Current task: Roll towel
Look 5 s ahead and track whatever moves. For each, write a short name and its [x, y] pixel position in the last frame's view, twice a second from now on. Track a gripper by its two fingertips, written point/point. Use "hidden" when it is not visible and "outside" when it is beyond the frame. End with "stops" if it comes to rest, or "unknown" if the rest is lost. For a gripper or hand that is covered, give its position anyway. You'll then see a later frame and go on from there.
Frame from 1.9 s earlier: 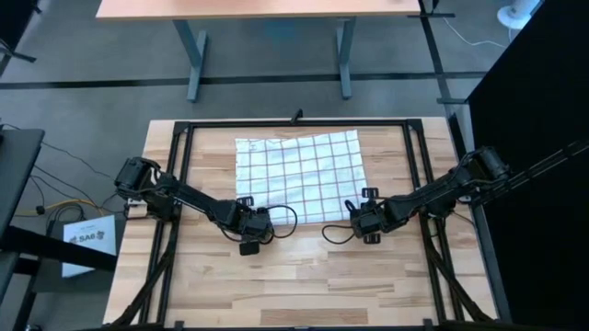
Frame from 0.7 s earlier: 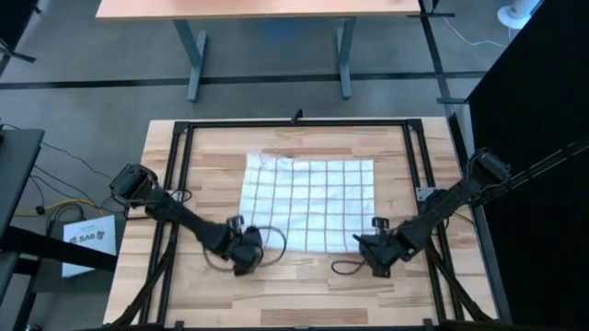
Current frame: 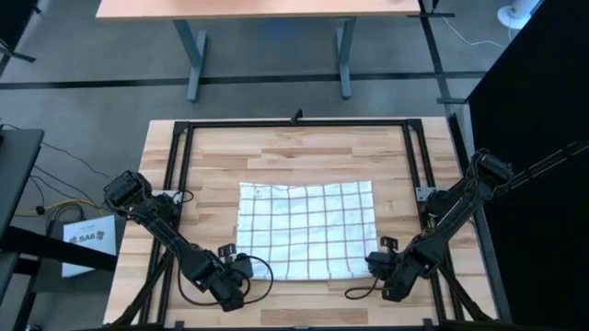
white checkered towel: [306, 231] [307, 228] [307, 223] [308, 220] [307, 219] [306, 218] stops
left gripper: [246, 274]/[245, 271] [249, 261]/[248, 258] [252, 246]/[251, 243] [255, 231]/[254, 228] [254, 226]/[253, 223] [252, 224]/[251, 222] [252, 221]/[251, 217] [250, 218]/[249, 214] [244, 221]/[241, 213] [242, 220]/[240, 213] [244, 230]/[243, 221]
right gripper: [371, 270]/[372, 268] [370, 260]/[371, 258] [371, 246]/[372, 243] [367, 230]/[368, 227] [364, 223]/[364, 221] [360, 219]/[361, 216] [358, 221]/[359, 218] [357, 224]/[358, 220] [359, 231]/[360, 223] [363, 236]/[364, 228] [364, 242]/[363, 234]

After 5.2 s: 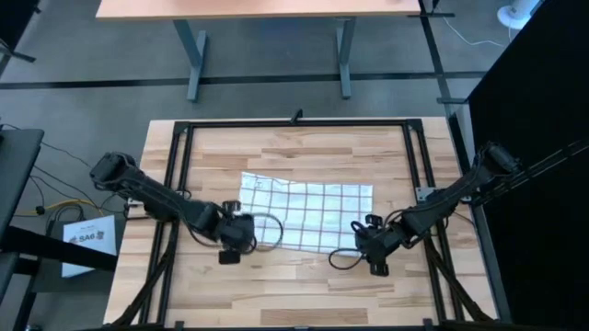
white checkered towel: [304, 215] [304, 215] [304, 215] [304, 215] [304, 215] [304, 216] [305, 229] [307, 239] [309, 241] [308, 228] [306, 219]
left gripper: [245, 237]/[245, 227] [249, 253]/[248, 241] [251, 252]/[249, 240] [251, 250]/[249, 239] [248, 245]/[247, 239] [248, 245]/[247, 241] [247, 257]/[246, 254] [247, 264]/[246, 261] [248, 255]/[247, 252] [251, 235]/[251, 232] [252, 228]/[251, 225]
right gripper: [364, 246]/[363, 237] [361, 252]/[360, 242] [358, 253]/[358, 243] [355, 255]/[355, 245] [351, 257]/[351, 248] [350, 254]/[350, 251] [353, 264]/[353, 261] [360, 268]/[361, 265] [365, 263]/[366, 260] [362, 244]/[363, 241] [357, 223]/[357, 220]

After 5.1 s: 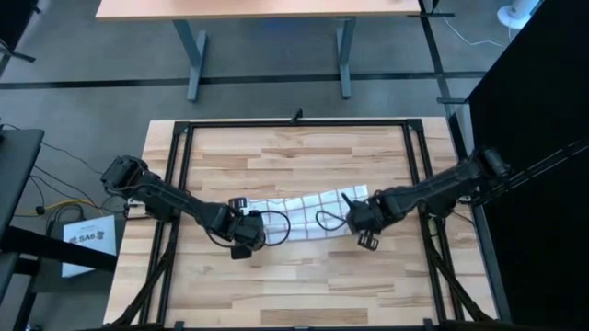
white checkered towel: [306, 217] [305, 211] [305, 203] [306, 202] [305, 202] [300, 212] [293, 227] [288, 231] stops
left gripper: [252, 227]/[251, 224] [253, 225]/[252, 222] [254, 222]/[253, 220] [255, 223]/[254, 221] [254, 226]/[253, 223] [246, 236]/[246, 233] [242, 246]/[242, 240] [242, 252]/[241, 243] [231, 259]/[229, 248] stops
right gripper: [355, 219]/[356, 216] [352, 200]/[352, 198] [352, 185]/[353, 181] [351, 178]/[353, 171] [356, 190]/[357, 183] [359, 209]/[359, 206] [357, 236]/[357, 232] [350, 247]/[349, 240] [336, 249]/[335, 239] stops

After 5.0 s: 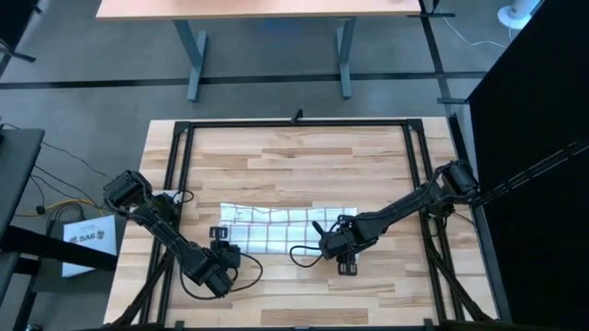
white checkered towel: [288, 231] [288, 230] [289, 230] [289, 229] [292, 237] [297, 261] [299, 273] [302, 262] [305, 266] [308, 265] [311, 258]
left gripper: [233, 257]/[231, 248] [233, 255]/[232, 249] [233, 253]/[232, 249] [234, 252]/[233, 249] [235, 256]/[234, 253] [236, 268]/[235, 266] [237, 273]/[237, 271] [241, 263]/[242, 260] [242, 260]/[243, 257] [244, 253]/[245, 250] [248, 241]/[249, 237]
right gripper: [333, 252]/[333, 242] [332, 252]/[333, 244] [331, 251]/[332, 246] [330, 251]/[331, 248] [334, 259]/[334, 257] [341, 278]/[341, 275] [346, 279]/[346, 277] [343, 263]/[343, 260] [347, 270]/[347, 267] [351, 269]/[351, 266] [357, 258]/[357, 252]

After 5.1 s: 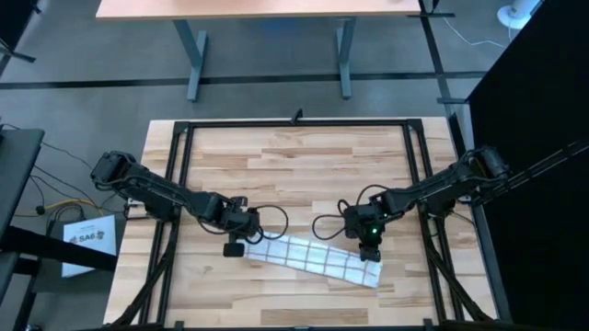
white checkered towel: [311, 257] [312, 256] [312, 255] [314, 255] [313, 255] [311, 255] [310, 246] [306, 224] [305, 204] [303, 200] [303, 198]
left gripper: [249, 239]/[250, 234] [251, 238]/[253, 231] [257, 246]/[261, 237] [253, 246]/[257, 237] [253, 245]/[255, 238] [252, 243]/[253, 240] [253, 239]/[254, 236] [252, 222]/[253, 220] [253, 208]/[254, 205] [251, 200]/[252, 195] [247, 194]/[247, 188]
right gripper: [358, 256]/[358, 249] [358, 253]/[359, 245] [353, 260]/[355, 251] [361, 268]/[364, 258] [370, 271]/[373, 264] [363, 269]/[364, 267] [364, 256]/[364, 253] [360, 225]/[360, 222] [358, 203]/[358, 200] [357, 203]/[357, 198] [358, 197]/[358, 191]

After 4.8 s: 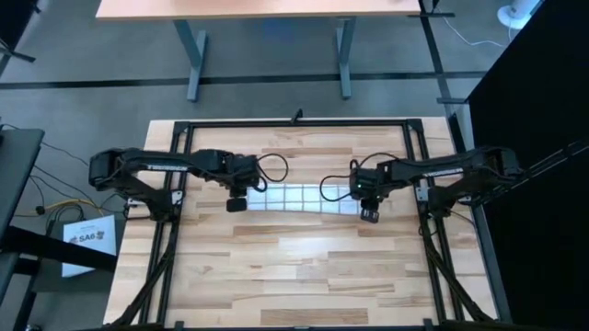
left gripper: [250, 196]/[250, 189] [243, 192]/[243, 187] [235, 188]/[235, 184] [230, 187]/[230, 184] [232, 194]/[232, 192] [233, 200]/[233, 198] [236, 204]/[236, 202] [236, 203]/[236, 201] [235, 203]/[235, 201] stops
right gripper: [357, 203]/[357, 197] [359, 188]/[359, 183] [361, 173]/[361, 170] [364, 168]/[364, 165] [369, 174]/[369, 171] [372, 179]/[372, 176] [369, 186]/[369, 184] [367, 189]/[367, 188] stops

